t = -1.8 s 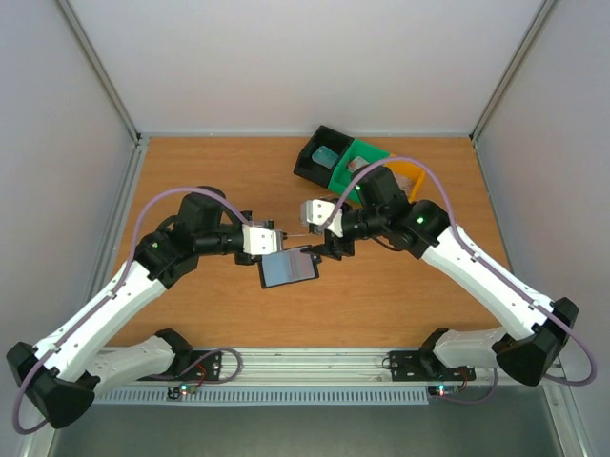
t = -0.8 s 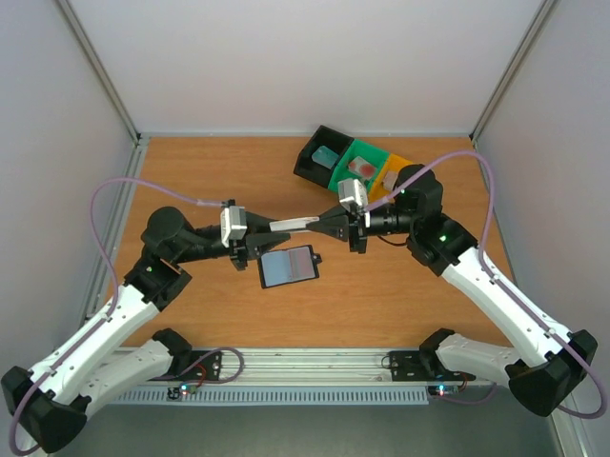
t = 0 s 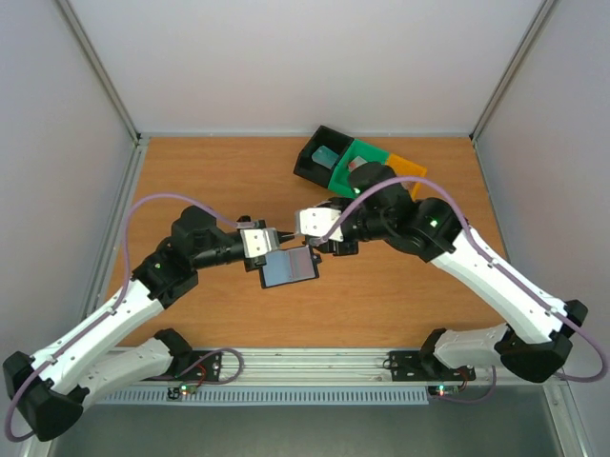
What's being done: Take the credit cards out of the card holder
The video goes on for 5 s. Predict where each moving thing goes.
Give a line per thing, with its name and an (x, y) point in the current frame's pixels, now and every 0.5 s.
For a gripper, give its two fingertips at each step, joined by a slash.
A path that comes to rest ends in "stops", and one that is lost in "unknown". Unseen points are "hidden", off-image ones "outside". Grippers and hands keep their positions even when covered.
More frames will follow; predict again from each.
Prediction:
white patterned card: (299, 234) (297, 235) hidden (396, 187) (393, 185) (393, 186) (393, 184) (395, 180) stops
robot's left gripper: (292, 235)/(292, 236) (291, 227)/(294, 239) (259, 220)/(284, 252) (243, 228)/(272, 252) (242, 228)/(271, 252) (245, 229)/(273, 253) (246, 229)/(274, 253) (247, 230)/(275, 254) (247, 249)/(274, 260) (244, 271)/(270, 262) (262, 261)/(282, 252)
robot's right gripper: (306, 241)/(300, 221) (305, 230)/(305, 230) (385, 173)/(385, 173) (399, 176)/(399, 176) (401, 173)/(401, 173) (397, 180)/(397, 173) (401, 184)/(400, 167) (404, 179)/(404, 147) (372, 149)/(395, 127) (319, 249)/(335, 240) (313, 254)/(330, 248)

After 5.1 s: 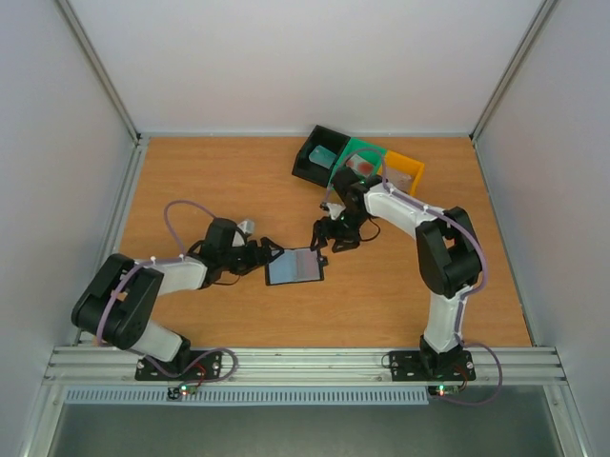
black card holder with clear sleeves: (295, 266) (309, 268) (313, 267) (314, 261) (319, 263) (316, 264) (315, 264) (312, 267) stops
robot's left gripper: (263, 260)/(283, 251) (280, 258)/(297, 249) (285, 257)/(302, 249) (297, 241)/(311, 233) (306, 248)/(308, 248) (298, 248)/(298, 248) (294, 252)/(295, 252) (292, 255)/(293, 255) stops
robot's right gripper: (313, 253)/(330, 248) (332, 267)/(350, 264) (338, 270)/(352, 269) (333, 264)/(342, 264) (336, 254)/(345, 254) (337, 242)/(351, 236) (323, 270)/(338, 263) (325, 269)/(334, 264) (319, 268)/(326, 264) (307, 267)/(318, 258) (312, 263)/(317, 261)

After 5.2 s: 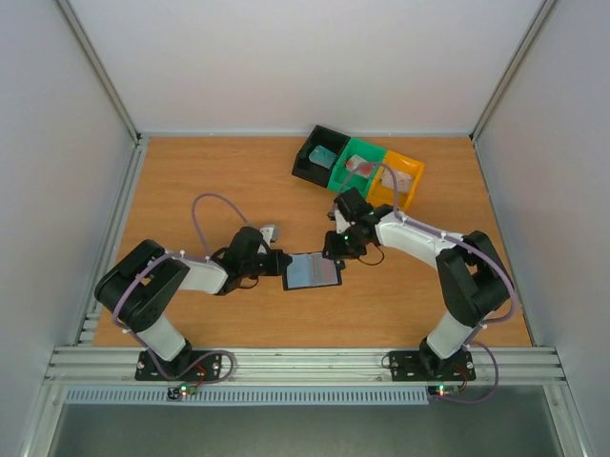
black card holder with clear sleeves: (312, 270) (312, 270) (311, 271) (311, 271) (311, 271) (311, 271) (315, 264) (316, 251) (313, 244) (313, 240) (313, 238)
robot's left gripper: (291, 259)/(291, 259) (291, 259)/(291, 259) (291, 259)/(291, 259) (291, 259)/(291, 259) (291, 259)/(291, 259) (289, 261)/(290, 261) (283, 254)/(302, 257) (286, 252)/(305, 261) (292, 244)/(302, 262) (289, 245)/(298, 266) (289, 246)/(298, 267)
robot's right gripper: (323, 257)/(332, 253) (325, 261)/(331, 258) (323, 264)/(334, 259) (313, 265)/(322, 261) (307, 261)/(313, 259) (308, 261)/(309, 261) (322, 251)/(322, 251) (326, 242)/(327, 241) (327, 236)/(327, 235) (331, 235)/(331, 235) (332, 235)/(332, 234)

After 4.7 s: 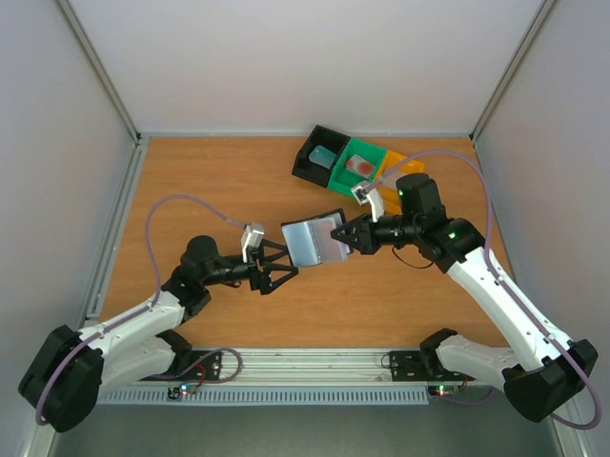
black card holder with clear sleeves: (315, 239) (310, 238) (305, 237) (299, 240) (294, 249) (298, 245) (293, 230) (290, 224) stops
robot's left gripper: (289, 249)/(297, 270) (289, 240)/(299, 259) (301, 254)/(301, 255) (291, 246)/(291, 248) (283, 272)/(284, 275) (287, 262)/(287, 265) (284, 240)/(285, 242) stops
robot's right gripper: (332, 234)/(333, 234) (332, 236)/(333, 235) (330, 236)/(330, 234) (343, 249)/(349, 229) (330, 255)/(328, 233) (329, 265)/(326, 245) (334, 262)/(337, 245) (299, 260)/(307, 234) (290, 245)/(305, 216) (282, 251)/(298, 214) (287, 244)/(305, 208)

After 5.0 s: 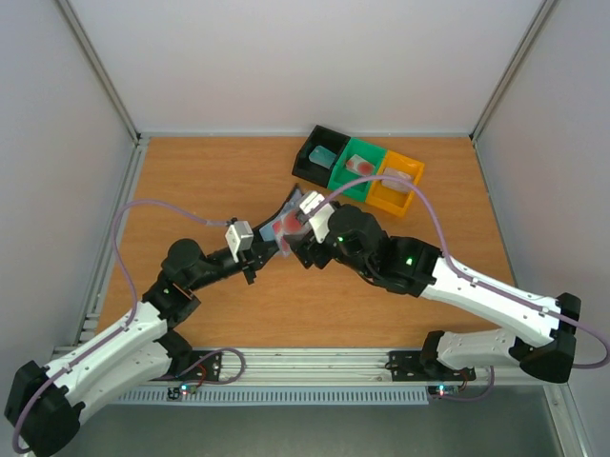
black card holder with clear sleeves: (287, 222) (288, 223) (287, 222) (285, 223) (283, 225) (284, 225) (283, 227) (284, 228) (285, 229) (284, 230) (285, 239)
white card with red circles: (289, 230) (288, 235) (287, 232) (288, 230) (291, 225) (297, 224) (299, 223) (298, 225) (296, 227) (289, 237) (288, 249)
robot's right gripper: (290, 240)/(310, 205) (306, 232)/(329, 200) (300, 265)/(308, 229) (284, 255)/(297, 219) (289, 244)/(302, 215) (295, 245)/(306, 219) (302, 242)/(316, 211) (305, 249)/(318, 214) (306, 253)/(313, 227) (298, 266)/(300, 244) (300, 258)/(304, 234)

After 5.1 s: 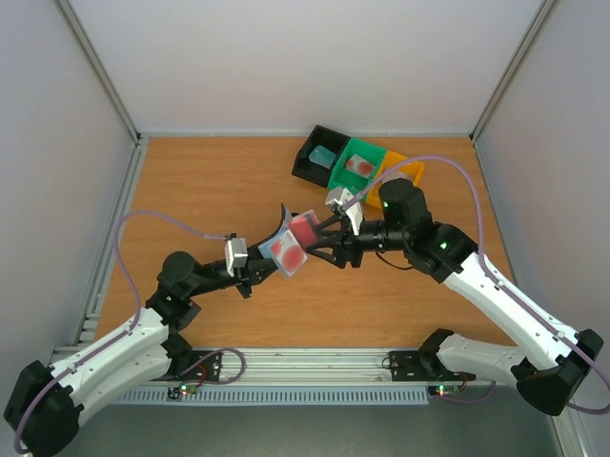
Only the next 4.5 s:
white card with red circles: (288, 253) (286, 260) (284, 263) (287, 262) (290, 261) (290, 262) (290, 261) (291, 263) (297, 260) (300, 259)
robot's left gripper: (285, 256)/(286, 258) (285, 263)/(286, 266) (286, 261)/(286, 263) (286, 261)/(287, 268) (286, 252)/(287, 284) (286, 262)/(286, 274) (285, 263)/(285, 265) stops
robot's right gripper: (308, 253)/(311, 229) (298, 265)/(296, 251) (292, 267)/(292, 263) (294, 257)/(294, 257) (296, 253)/(296, 253) (295, 257)/(295, 257) (300, 262)/(298, 254) (303, 259)/(302, 259) (311, 255)/(311, 254) (311, 254)/(311, 254)

